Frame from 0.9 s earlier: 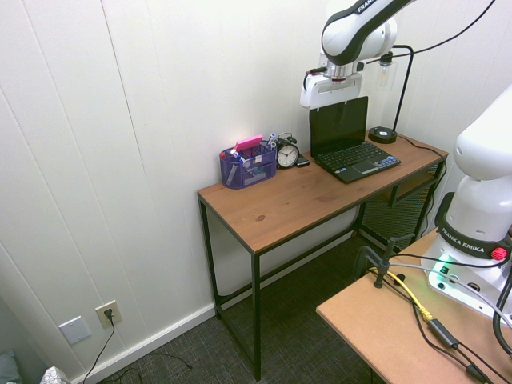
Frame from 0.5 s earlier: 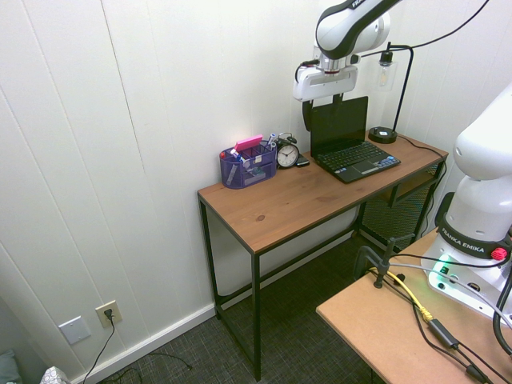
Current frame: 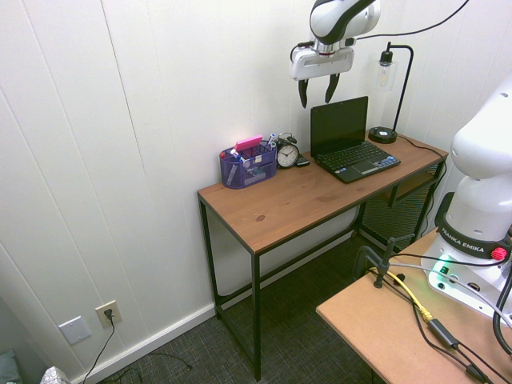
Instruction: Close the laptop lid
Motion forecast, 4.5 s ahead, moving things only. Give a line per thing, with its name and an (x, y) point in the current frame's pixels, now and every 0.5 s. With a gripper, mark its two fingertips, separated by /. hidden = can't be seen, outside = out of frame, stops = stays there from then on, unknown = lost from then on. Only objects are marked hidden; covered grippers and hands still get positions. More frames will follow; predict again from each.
black laptop: (350, 142) (350, 142) (350, 142) (350, 142) (350, 142) (351, 142) (352, 144) (355, 148) (356, 156) (357, 160)
robot gripper: (305, 108)/(327, 103) (318, 88)/(341, 85) (323, 89)/(345, 88) (325, 96)/(344, 95) (327, 105)/(338, 104) (335, 106)/(341, 106) (345, 111)/(347, 110) (357, 121)/(359, 121) (367, 135)/(369, 135) (372, 152)/(373, 152)

